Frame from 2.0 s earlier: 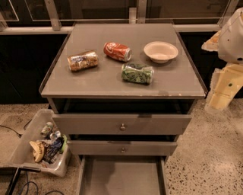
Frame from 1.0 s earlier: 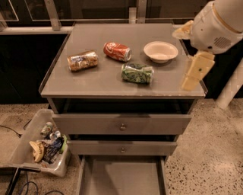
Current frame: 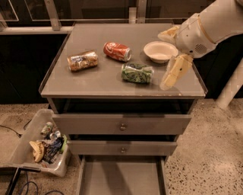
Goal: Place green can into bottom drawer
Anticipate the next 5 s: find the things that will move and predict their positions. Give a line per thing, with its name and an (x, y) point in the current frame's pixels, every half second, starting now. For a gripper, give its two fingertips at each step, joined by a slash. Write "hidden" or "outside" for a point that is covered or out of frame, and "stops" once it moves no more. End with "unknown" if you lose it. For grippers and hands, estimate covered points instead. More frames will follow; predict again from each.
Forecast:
green can: (137, 74) (137, 74) (137, 74) (137, 74) (137, 74) (137, 73) (137, 73) (140, 73) (148, 78) (156, 84) (166, 97)
robot gripper: (163, 88)/(158, 36) (152, 89)/(150, 43) (145, 91)/(144, 48) (139, 92)/(139, 54) (137, 91)/(137, 59) (135, 85)/(137, 61) (134, 80)/(136, 62) (136, 81)/(139, 63) (145, 88)/(147, 68) (154, 94)/(155, 73) (164, 111)/(164, 85)

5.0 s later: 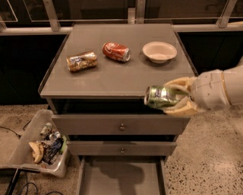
green can: (166, 97) (166, 125) (159, 137) (153, 141) (150, 147) (146, 157) (143, 169) (140, 169) (138, 169) (134, 169) (131, 171)
robot gripper: (164, 111)/(164, 85) (163, 138)/(164, 113) (155, 149)/(157, 127) (149, 151)/(151, 131) (146, 157)/(149, 138) (142, 166)/(146, 149) (140, 177)/(144, 161) (137, 177)/(141, 162) (135, 177)/(139, 162) (131, 177)/(135, 163) (127, 177)/(132, 165)

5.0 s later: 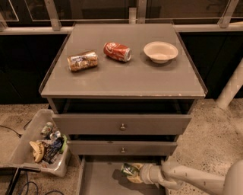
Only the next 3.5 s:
green can: (131, 171) (128, 173) (128, 175) (128, 176) (128, 177) (128, 178) (128, 179) (131, 183)
robot gripper: (127, 177)/(132, 165) (125, 179)/(130, 167) (125, 181)/(129, 169) (126, 182)/(130, 170) (126, 183)/(130, 171) (126, 184)/(131, 171) (126, 185)/(130, 172) (127, 192)/(131, 168)

